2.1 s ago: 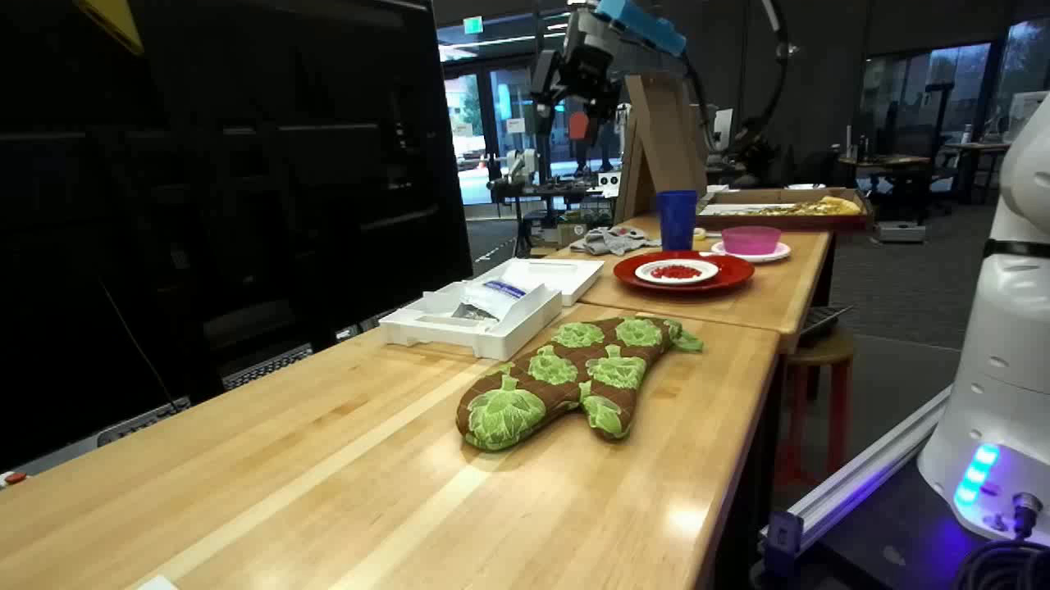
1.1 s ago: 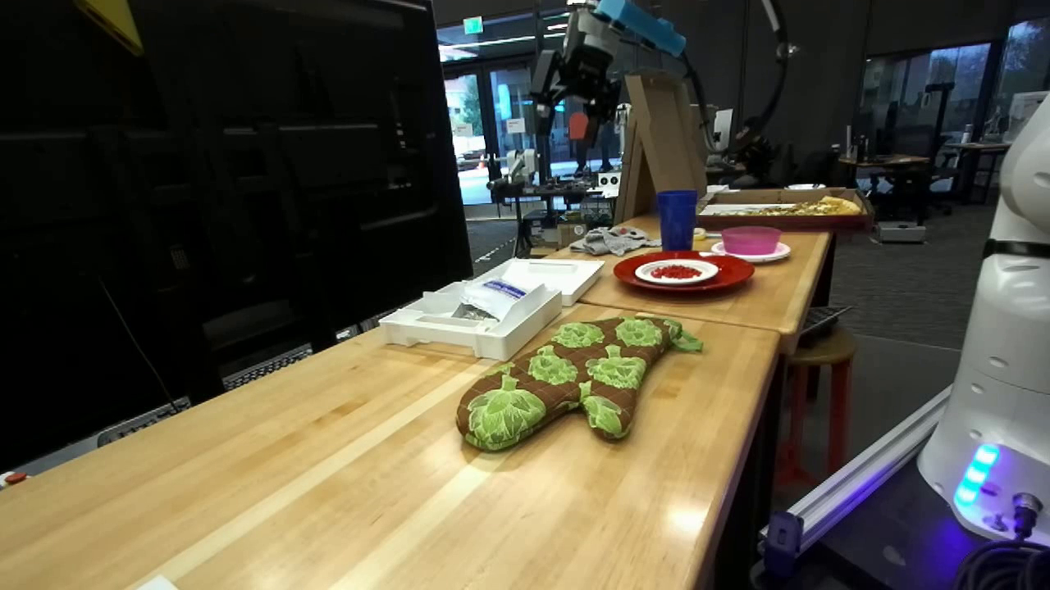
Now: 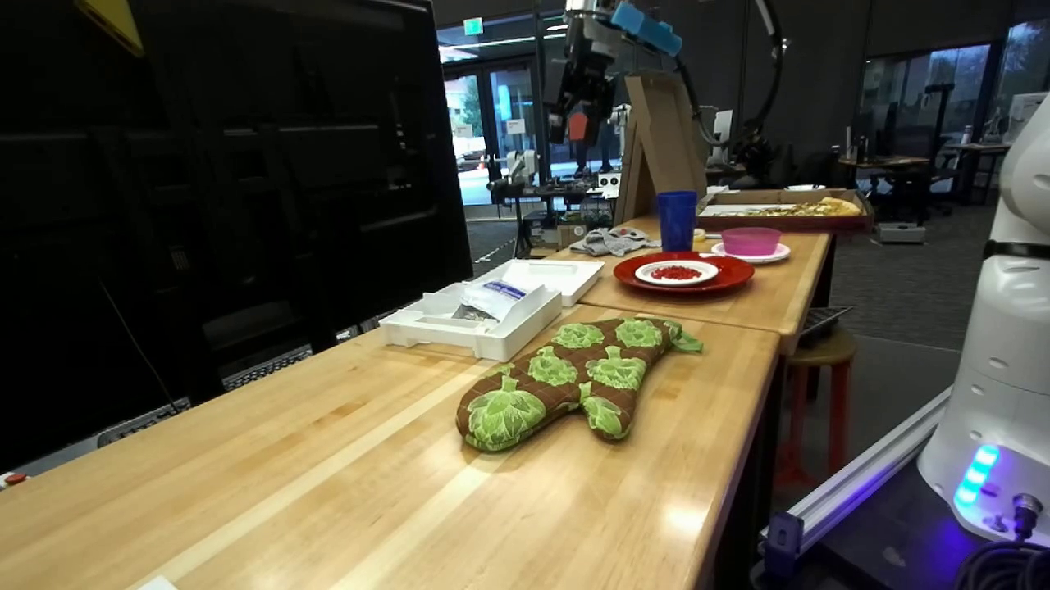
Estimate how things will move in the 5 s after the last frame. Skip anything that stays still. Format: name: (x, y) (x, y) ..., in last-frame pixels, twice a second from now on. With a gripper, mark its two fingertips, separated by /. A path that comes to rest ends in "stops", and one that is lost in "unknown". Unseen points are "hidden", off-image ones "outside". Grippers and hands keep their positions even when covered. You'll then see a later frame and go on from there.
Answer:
gripper: (587, 148)/(557, 146) (574, 190)/(547, 192) (579, 220)/(553, 227) (585, 218)/(559, 229) (580, 231)/(569, 239) (589, 246)/(602, 251) (598, 252)/(630, 252) (593, 251)/(626, 252) (573, 258)/(614, 262) (559, 273)/(605, 277) (538, 278)/(586, 285)

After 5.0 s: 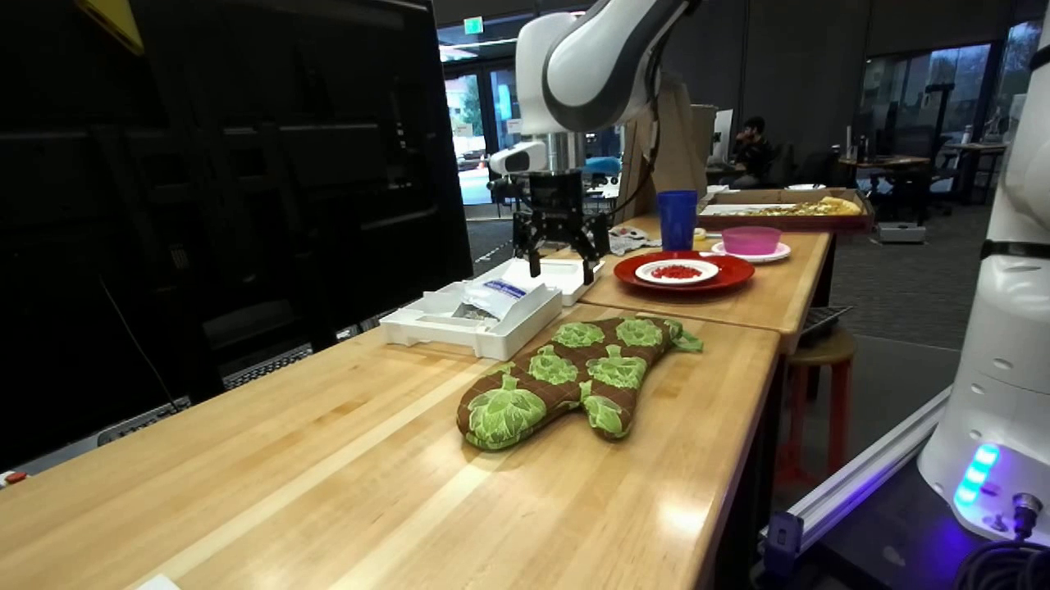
gripper: (538, 278)/(586, 285) (535, 286)/(583, 296) (556, 300)/(602, 314) (560, 296)/(606, 312) (561, 288)/(595, 302) (556, 290)/(593, 304) (551, 296)/(584, 309) (551, 302)/(577, 311) (557, 301)/(560, 302) (559, 301)/(561, 301) (549, 305)/(551, 306)

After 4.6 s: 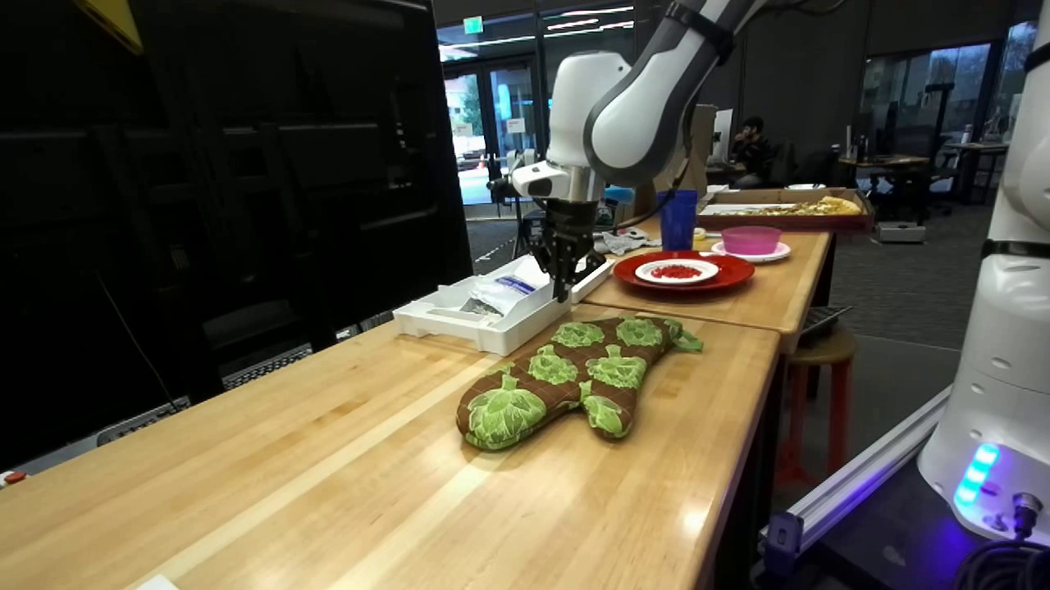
white plastic tray with packets: (484, 313) (467, 320) (448, 327) (429, 334) (422, 339) (432, 339) (446, 334) stops
gripper: (558, 301)/(560, 302) (546, 306)/(548, 307) (531, 310)/(533, 311) (515, 315)/(517, 316) (510, 315)/(513, 315) (518, 306)/(521, 306) (526, 290)/(533, 290) (513, 287)/(549, 287) (515, 294)/(570, 303) (518, 301)/(571, 312) (529, 309)/(556, 315)

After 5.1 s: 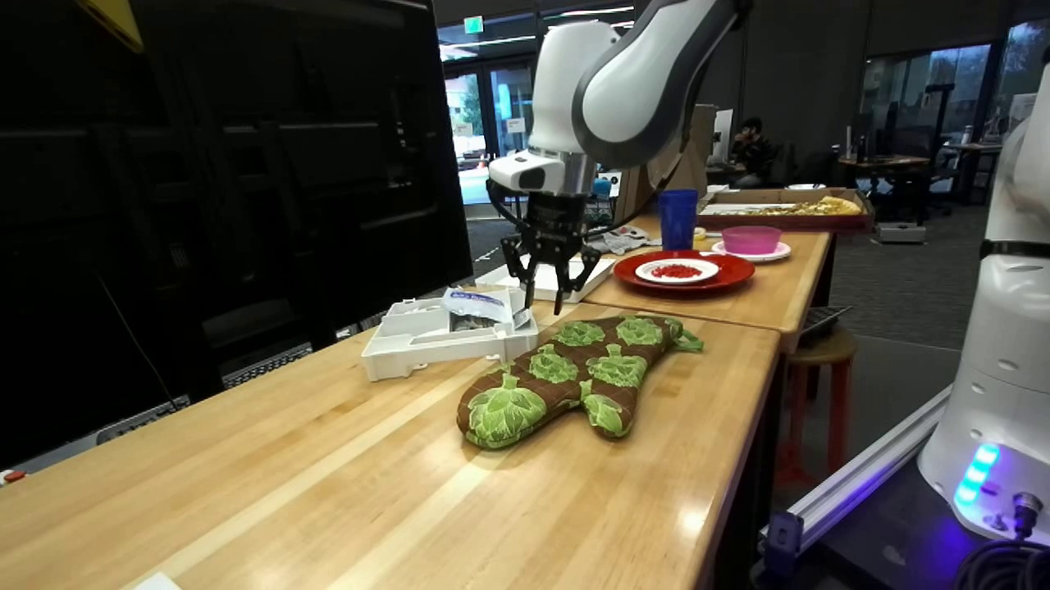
white plastic tray with packets: (450, 333) (450, 333) (450, 333) (450, 333) (457, 321) (462, 318) (466, 316) (472, 320) (477, 327) stops
gripper: (529, 308)/(555, 314) (528, 306)/(552, 311) (525, 310)/(547, 315) (524, 317)/(539, 320) (528, 317)/(530, 317) (531, 315)/(533, 315) (537, 310)/(539, 311) (544, 310)/(547, 310) (556, 311)/(558, 310) (559, 304)/(561, 303) (552, 299)/(554, 298)

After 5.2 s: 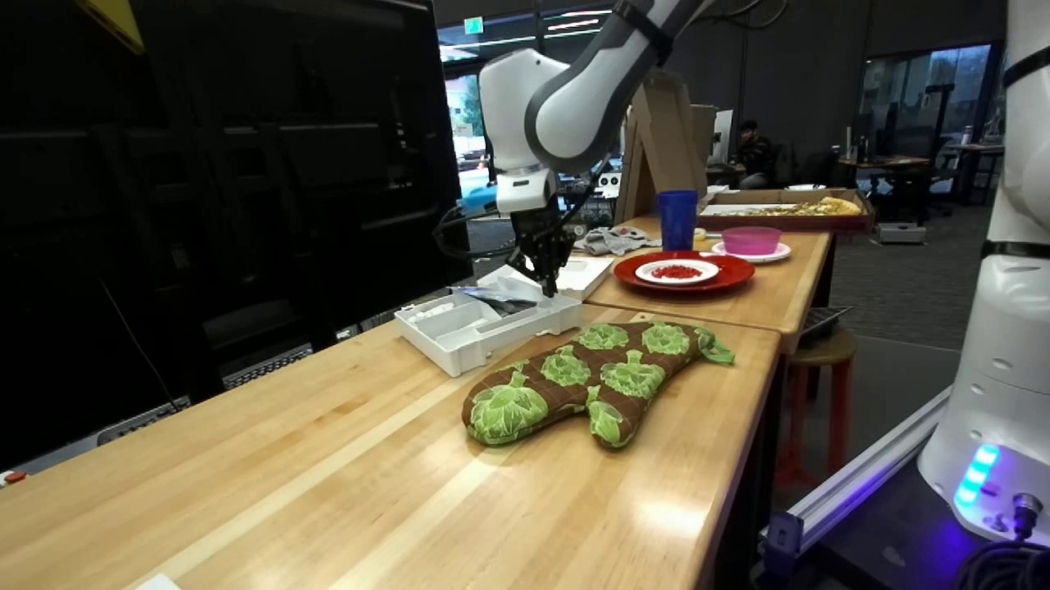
gripper: (549, 296)/(551, 295) (539, 286)/(540, 285) (534, 288)/(535, 287) (519, 289)/(533, 280) (507, 264)/(543, 250) (526, 231)/(574, 224) (575, 218)/(622, 219) (624, 205)/(667, 213) (656, 191)/(690, 202) (681, 184)/(705, 196) (694, 174)/(711, 187)

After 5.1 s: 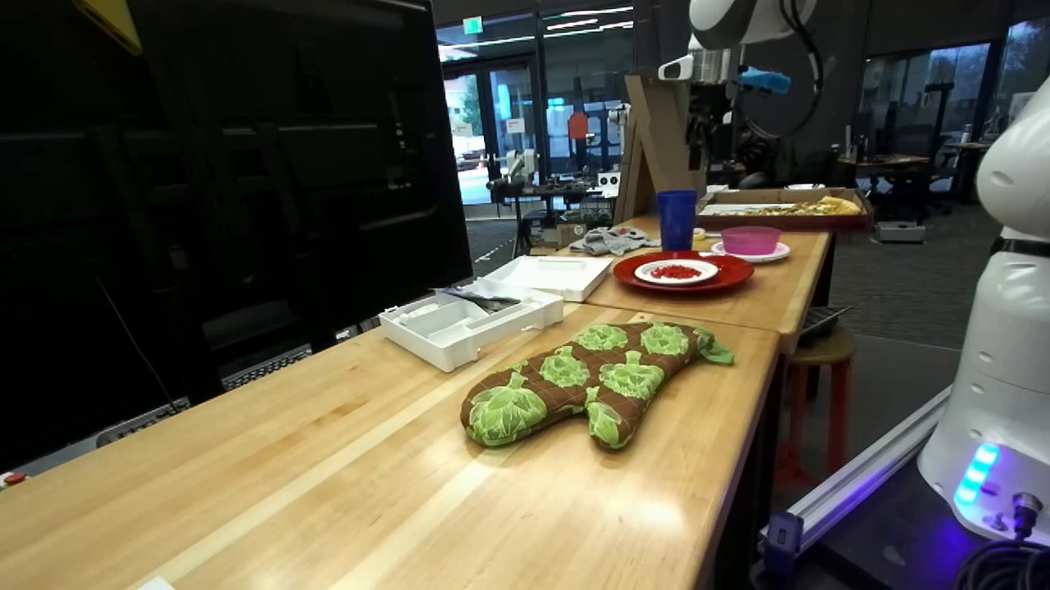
gripper: (694, 173)/(711, 185) (691, 167)/(707, 180) (667, 181)/(688, 193) (657, 184)/(678, 194) (671, 182)/(685, 190) (683, 186)/(693, 193) (681, 186)/(690, 193) (671, 196)/(679, 202) (669, 200)/(677, 205) stops

